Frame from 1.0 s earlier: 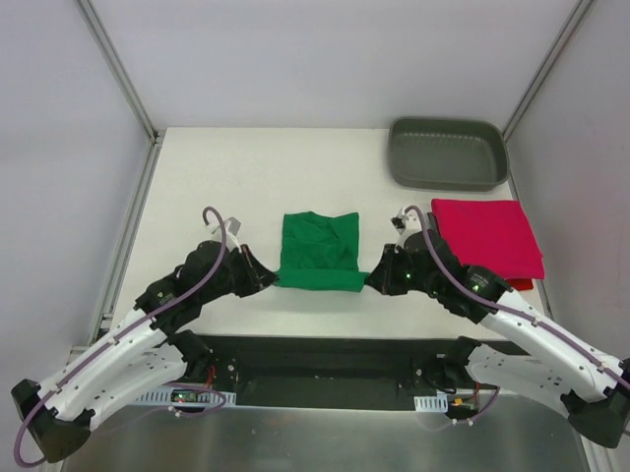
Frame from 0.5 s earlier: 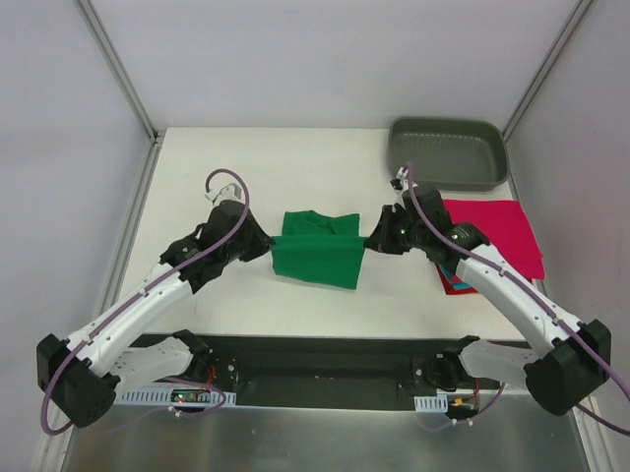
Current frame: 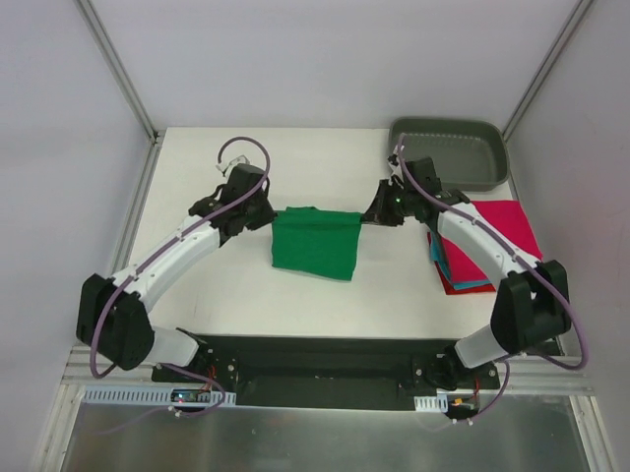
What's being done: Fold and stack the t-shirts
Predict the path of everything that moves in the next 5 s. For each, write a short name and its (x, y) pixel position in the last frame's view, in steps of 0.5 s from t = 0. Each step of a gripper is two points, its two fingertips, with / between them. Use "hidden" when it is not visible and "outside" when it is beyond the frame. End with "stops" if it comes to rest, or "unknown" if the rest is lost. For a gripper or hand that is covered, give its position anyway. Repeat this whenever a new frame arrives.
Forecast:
green t-shirt: (316, 243) (316, 237) (317, 231) (317, 230) (318, 225) (331, 285) (333, 296) (333, 296) (333, 296) (334, 295) (338, 292)
robot's left gripper: (271, 215)/(272, 214) (280, 199)/(281, 199) (263, 202)/(291, 189) (291, 201)/(316, 189) (293, 206)/(315, 192) (292, 267)/(319, 257) (269, 262)/(298, 252) (244, 280)/(275, 270) (243, 284)/(274, 274) stops
robot's right gripper: (363, 220)/(363, 220) (364, 207)/(364, 207) (357, 196)/(381, 203) (327, 201)/(348, 206) (324, 195)/(344, 203) (332, 249)/(355, 253) (364, 240)/(393, 240) (373, 296)/(400, 303) (359, 298)/(382, 302) (355, 301)/(371, 304) (357, 294)/(357, 294)

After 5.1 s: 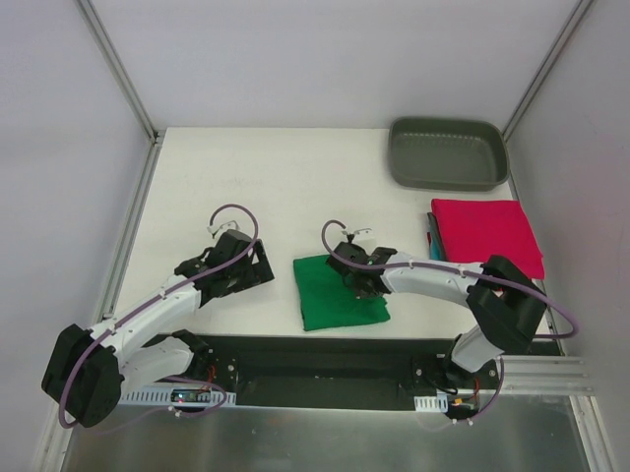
green t-shirt: (340, 291) (406, 257) (437, 231) (451, 230) (464, 229) (470, 234) (475, 232) (478, 232) (483, 234) stops
robot's left gripper: (239, 284)/(271, 274) (235, 284)/(267, 272) (235, 285)/(266, 272) (234, 286)/(266, 273) (234, 287)/(266, 275) (232, 288)/(264, 275) (230, 287)/(261, 273) (229, 286)/(259, 272) (228, 287)/(258, 272) (229, 283)/(259, 269) (223, 267)/(252, 253)
robot's right gripper: (369, 289)/(369, 289) (432, 242)/(432, 242) (456, 217)/(456, 217) (472, 206)/(472, 206) (496, 209)/(496, 209) (508, 221)/(508, 221) (515, 226)/(515, 226) (519, 229)/(519, 229) (507, 228)/(545, 225) (507, 191)/(547, 204) (418, 260)/(445, 265)

